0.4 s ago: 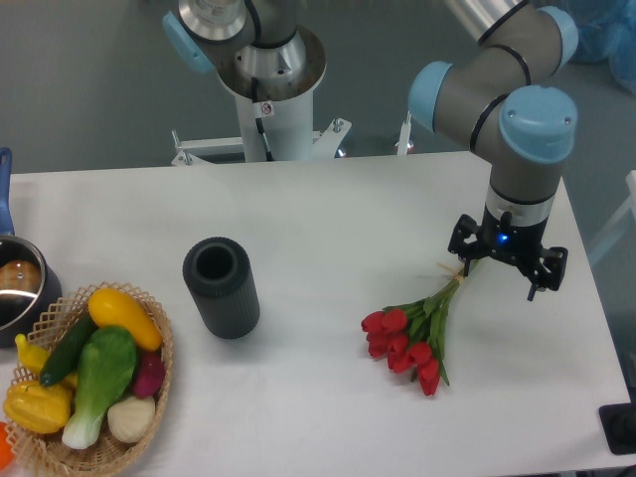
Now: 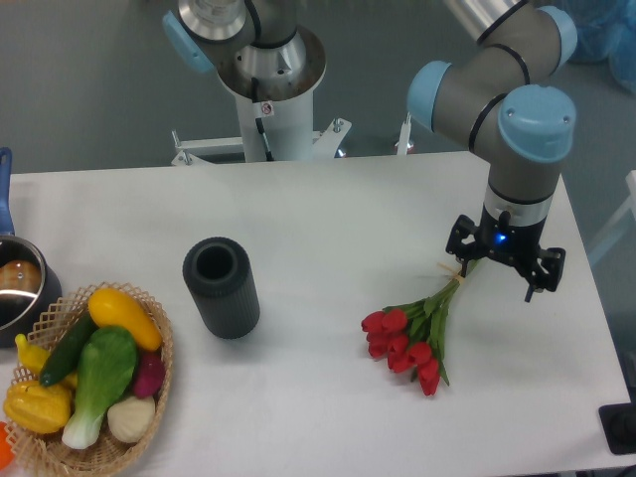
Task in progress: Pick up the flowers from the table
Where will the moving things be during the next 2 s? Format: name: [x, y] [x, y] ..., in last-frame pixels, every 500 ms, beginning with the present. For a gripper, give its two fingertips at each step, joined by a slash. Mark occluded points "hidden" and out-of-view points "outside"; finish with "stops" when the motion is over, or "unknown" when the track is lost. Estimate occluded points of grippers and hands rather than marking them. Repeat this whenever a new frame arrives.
gripper: [527, 294]/[469, 272] [495, 302]/[441, 280] [479, 313]/[430, 286] [450, 329]/[405, 299] [414, 322]/[413, 321]

